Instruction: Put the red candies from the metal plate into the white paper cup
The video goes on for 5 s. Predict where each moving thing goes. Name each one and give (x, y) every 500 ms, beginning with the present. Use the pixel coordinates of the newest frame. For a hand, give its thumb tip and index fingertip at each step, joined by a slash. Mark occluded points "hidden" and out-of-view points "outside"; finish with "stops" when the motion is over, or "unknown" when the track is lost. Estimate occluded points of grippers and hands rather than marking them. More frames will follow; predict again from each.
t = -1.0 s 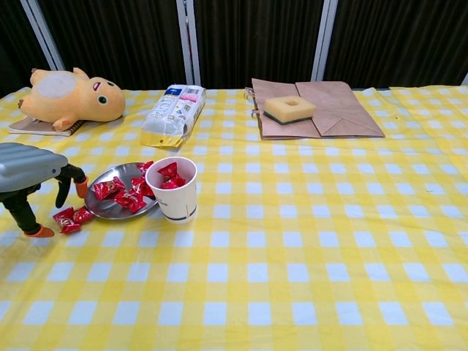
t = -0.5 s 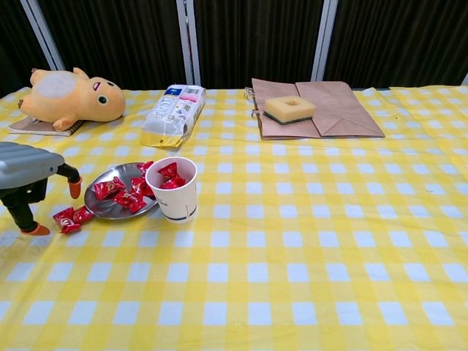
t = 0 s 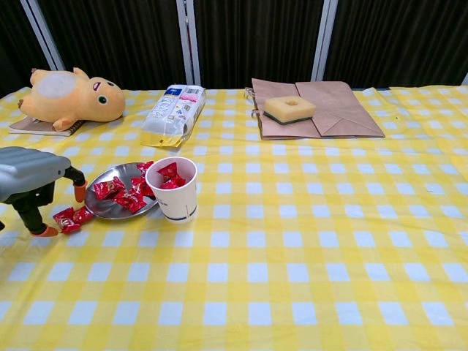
red wrapped candy: (67, 220) (66, 222) (63, 222) (61, 224) (58, 223) (88, 166) (145, 158) (169, 174) (168, 179) stops
red wrapped candy: (82, 216) (83, 217) (81, 218) (79, 226) (84, 222) (90, 228) stops
robot hand with orange fingertips: (57, 233)/(80, 202) (61, 232)/(76, 211) (56, 232)/(71, 213) (62, 235)/(72, 219) (60, 232)/(66, 219) (88, 175)/(92, 162) (146, 167)/(150, 154) (163, 176)/(171, 158) (131, 173)/(148, 142) (63, 220)/(89, 187) (59, 240)/(82, 212)

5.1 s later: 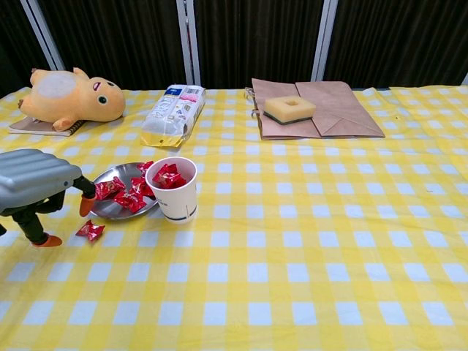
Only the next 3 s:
red wrapped candy: (91, 230) (91, 232) (82, 241) (101, 201) (164, 154) (186, 173) (186, 173)
robot hand with orange fingertips: (61, 242)/(83, 216) (72, 249)/(92, 224) (78, 247)/(83, 233) (97, 208)/(103, 194) (161, 159)/(164, 146) (165, 173)/(174, 151) (113, 159)/(135, 117)

